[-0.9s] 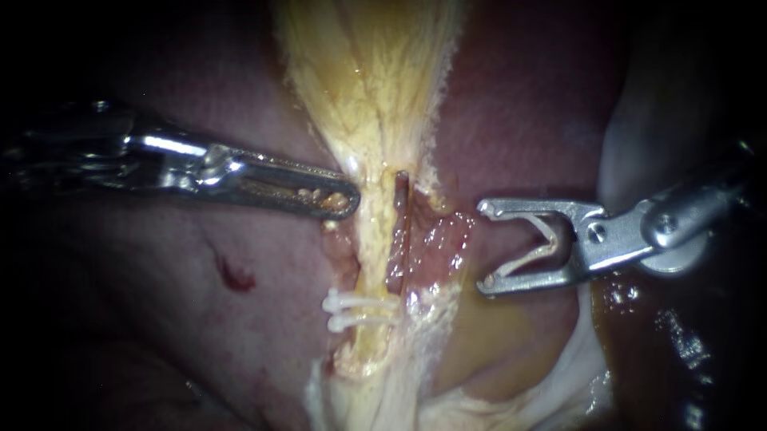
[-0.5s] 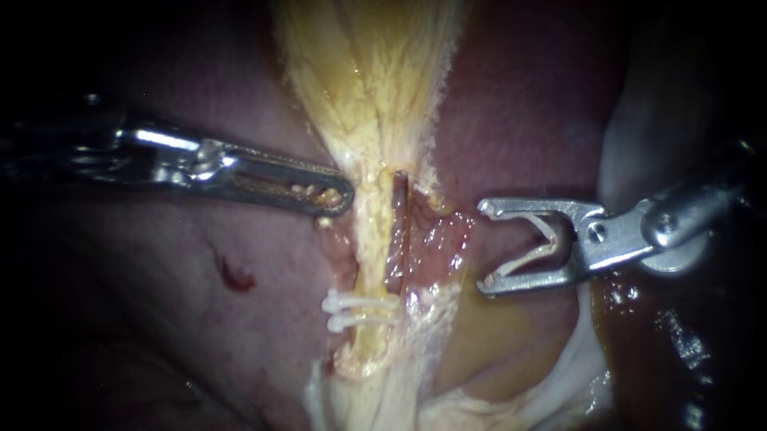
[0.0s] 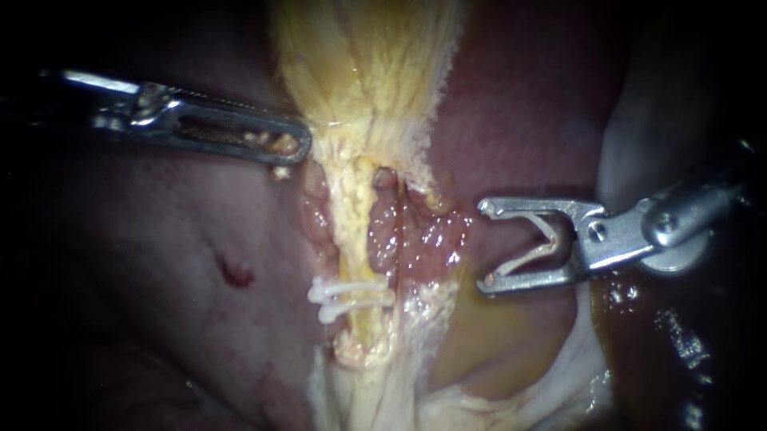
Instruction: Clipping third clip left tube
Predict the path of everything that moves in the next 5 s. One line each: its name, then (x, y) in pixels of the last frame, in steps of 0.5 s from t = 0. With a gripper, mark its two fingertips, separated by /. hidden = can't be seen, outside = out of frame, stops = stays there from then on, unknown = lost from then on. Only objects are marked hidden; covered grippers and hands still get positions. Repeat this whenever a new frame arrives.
white plastic surgical clip: (523, 244) (514, 239) (455, 247) (426, 252) (403, 258) (383, 264) (359, 268) (334, 270) (331, 249) (337, 241) (339, 242)
right gripper: (481, 207)/(481, 286) (471, 201)/(471, 283) (415, 213)/(411, 290) (391, 222)/(385, 291) (370, 229)/(361, 296) (350, 235)/(340, 305) (321, 240)/(316, 308) (289, 244)/(292, 310) (287, 225)/(292, 285) (292, 216)/(299, 275) (294, 217)/(298, 275)

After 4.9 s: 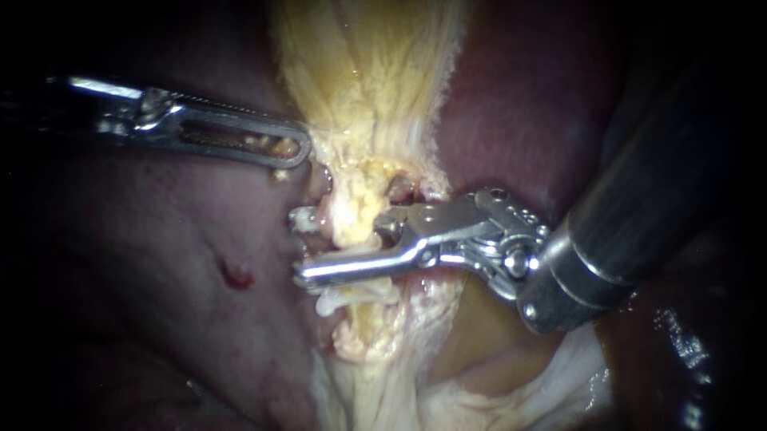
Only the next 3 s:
right gripper: (291, 218)/(296, 277) (304, 214)/(307, 269) (306, 213)/(311, 267) (302, 217)/(308, 264) (297, 229)/(300, 256) (295, 241)/(297, 257) (295, 248)/(296, 262)

